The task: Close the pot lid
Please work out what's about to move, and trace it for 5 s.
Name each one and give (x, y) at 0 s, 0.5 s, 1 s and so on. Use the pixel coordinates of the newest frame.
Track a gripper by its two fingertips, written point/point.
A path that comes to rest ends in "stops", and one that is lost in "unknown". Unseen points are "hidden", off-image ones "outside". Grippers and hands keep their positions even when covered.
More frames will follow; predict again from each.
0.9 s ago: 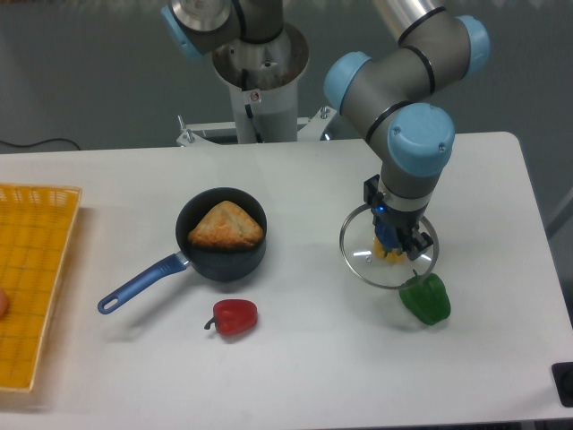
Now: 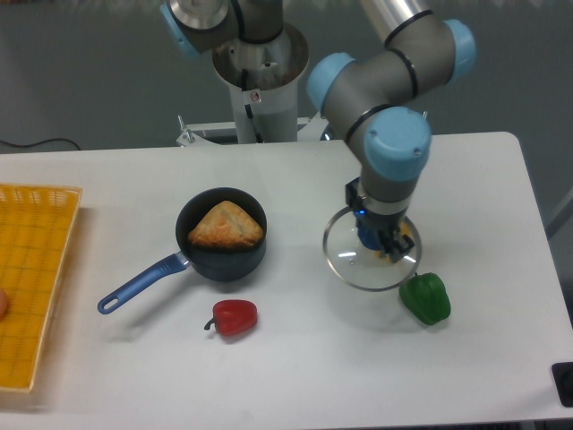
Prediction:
glass lid with blue knob: (372, 248) (325, 251) (283, 251) (261, 241) (239, 232) (222, 224) (222, 221) (222, 222) (222, 225) stops
gripper: (381, 243)/(370, 229) (336, 246)/(324, 232) (281, 249)/(270, 235) (241, 235)/(231, 221) (224, 229)/(214, 216) (224, 222)/(215, 209) (224, 220)/(215, 207) (224, 221)/(215, 207) (225, 224)/(215, 210) stops

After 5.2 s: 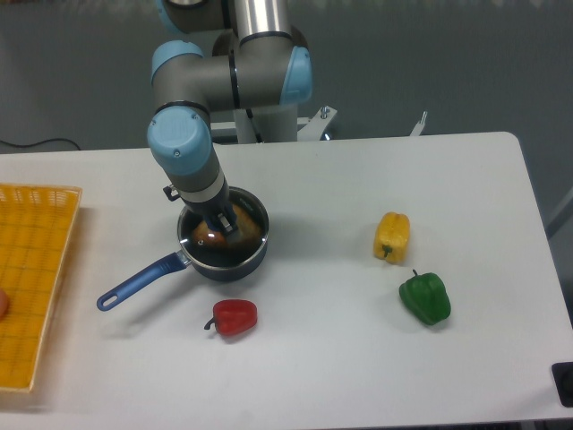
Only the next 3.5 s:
gripper: (226, 227)/(215, 212) (228, 230)/(212, 208) (229, 228)/(215, 206) (231, 230)/(212, 200) (232, 233)/(211, 201) (248, 236)/(220, 200) (324, 226)/(288, 192) (434, 205)/(399, 169)

